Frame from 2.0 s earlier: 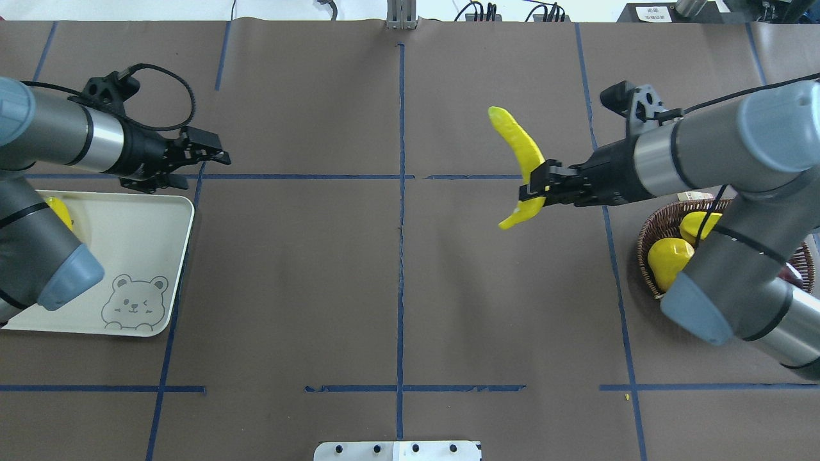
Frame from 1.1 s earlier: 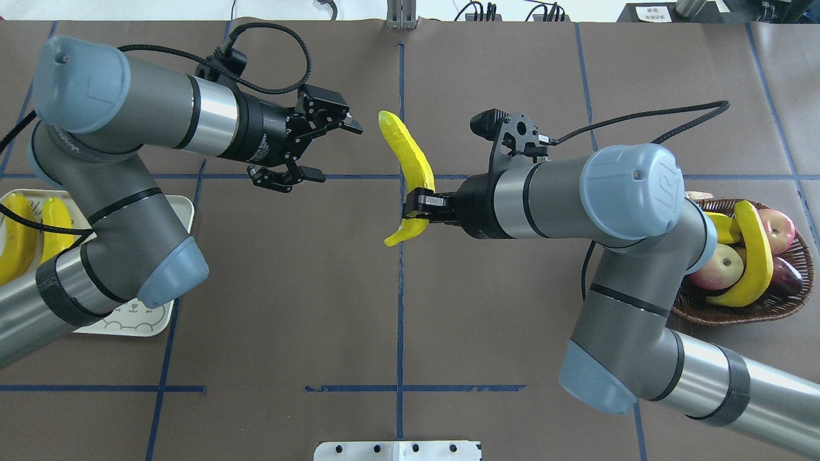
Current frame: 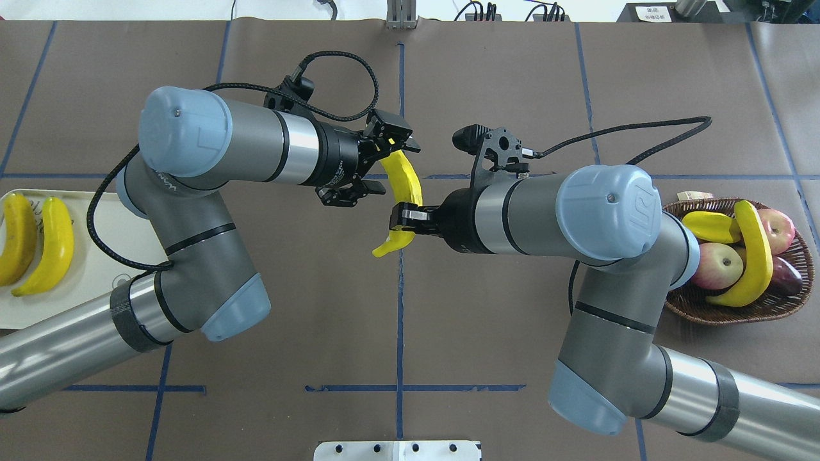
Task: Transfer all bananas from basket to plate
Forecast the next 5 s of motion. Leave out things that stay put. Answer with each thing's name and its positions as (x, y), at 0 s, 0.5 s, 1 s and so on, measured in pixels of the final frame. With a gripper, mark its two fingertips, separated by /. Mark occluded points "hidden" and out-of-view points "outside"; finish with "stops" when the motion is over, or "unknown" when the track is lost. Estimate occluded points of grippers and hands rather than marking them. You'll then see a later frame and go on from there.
bright yellow banana: (402, 195) (403, 197) (400, 199) (315, 193) (157, 207) (88, 231) (92, 245) stops
robot's left gripper: (382, 187)/(415, 146) (399, 175)/(413, 157) (395, 172)/(408, 157) (319, 173)/(334, 163) (159, 187)/(176, 181) (89, 214)/(107, 209) (72, 221)/(107, 211) (78, 211)/(126, 199) (105, 193)/(153, 181) (184, 201)/(229, 185) (205, 209)/(249, 192)
robot's right gripper: (393, 222)/(414, 226) (391, 224)/(414, 228) (381, 221)/(433, 230) (394, 216)/(447, 225) (409, 213)/(461, 223) (412, 212)/(465, 222) (413, 211)/(466, 221) (450, 205)/(501, 216) (593, 215)/(644, 220) (687, 236)/(731, 232) (736, 263)/(776, 259)

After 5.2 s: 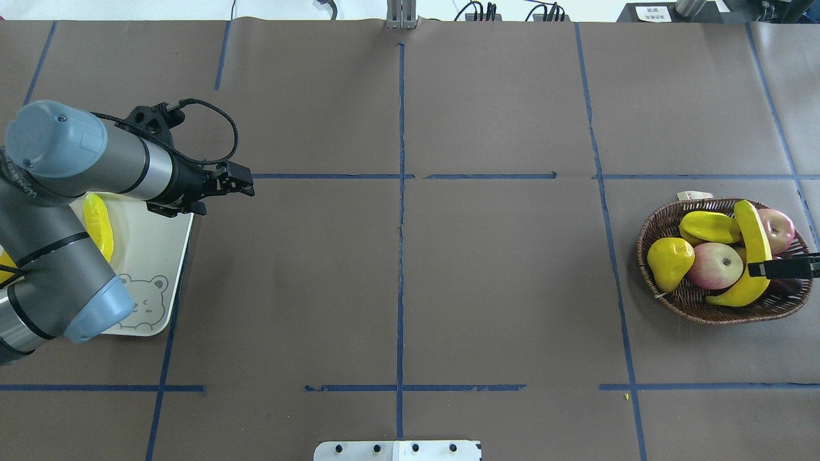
golden yellow banana: (752, 257) (752, 257) (752, 257) (749, 258) (724, 240) (685, 211) (647, 183) (562, 189) (468, 202) (402, 214) (396, 219)
robot's left gripper: (207, 209)/(251, 192) (212, 211)/(256, 194) (213, 210)/(257, 194) (214, 211)/(257, 194) (215, 210)/(259, 193) (219, 208)/(262, 191) (243, 197)/(286, 177) (282, 182)/(320, 152) (334, 191)/(372, 158) (358, 189)/(397, 155) (372, 190)/(411, 156)
robot's right gripper: (751, 270)/(792, 265) (752, 268)/(794, 264) (738, 258)/(779, 255) (740, 262)/(766, 260) (751, 261)/(768, 260) (779, 223)/(792, 224) (659, 181)/(673, 181) (504, 191)/(522, 191) (418, 205)/(438, 204) (394, 219)/(415, 218) (388, 225)/(410, 223)

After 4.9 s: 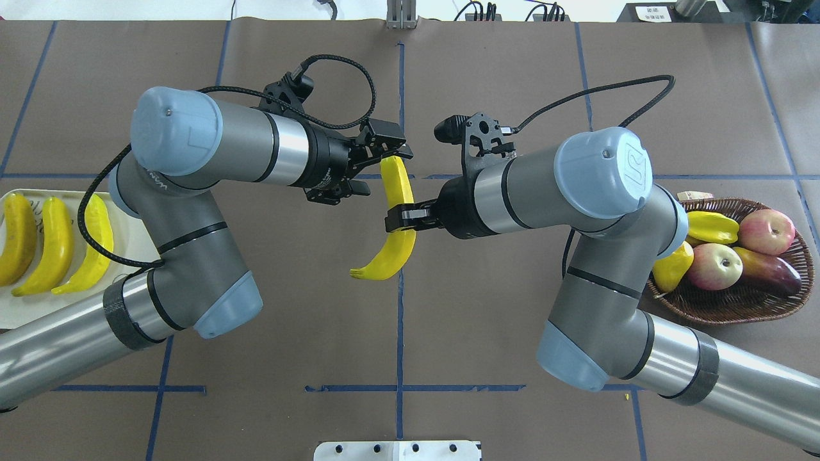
golden yellow banana: (396, 219) (396, 219) (400, 225) (400, 223) (386, 208) (296, 210) (186, 217) (132, 245) (137, 257) stops
robot's left gripper: (369, 187)/(408, 154) (380, 203)/(419, 170) (392, 199)/(413, 182) (394, 193)/(408, 183) (383, 180)/(397, 169) (310, 162)/(323, 151) (193, 180)/(205, 171) (130, 218)/(144, 211) (139, 233)/(154, 227) (126, 233)/(165, 216) (105, 204)/(148, 189)
robot's right gripper: (389, 224)/(410, 223) (388, 225)/(410, 223) (391, 226)/(412, 224) (388, 224)/(424, 221) (390, 225)/(440, 222) (419, 222)/(472, 220) (458, 190)/(509, 191) (470, 177)/(521, 180) (470, 176)/(521, 179) (471, 175)/(522, 178) (498, 154)/(549, 159)

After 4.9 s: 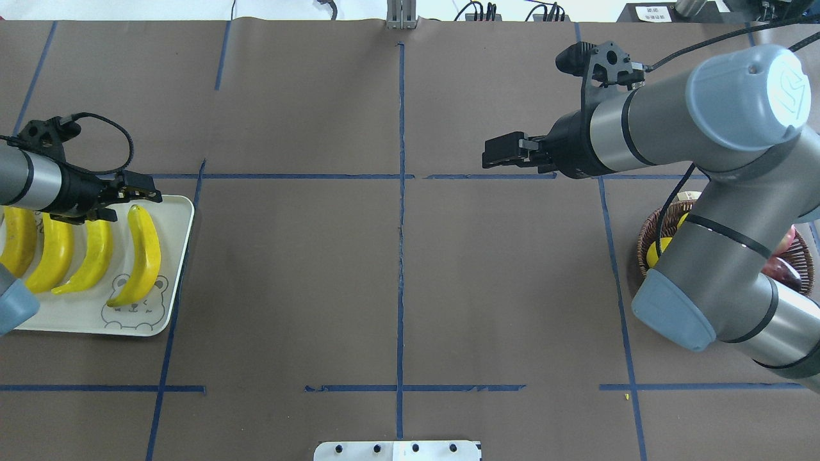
robot's left gripper: (116, 214)/(158, 197) (41, 166)/(90, 161) outside outside outside outside outside stops
robot's right gripper: (488, 160)/(539, 165) (569, 138)/(623, 131) (714, 108)/(762, 98) outside outside outside outside outside outside outside outside

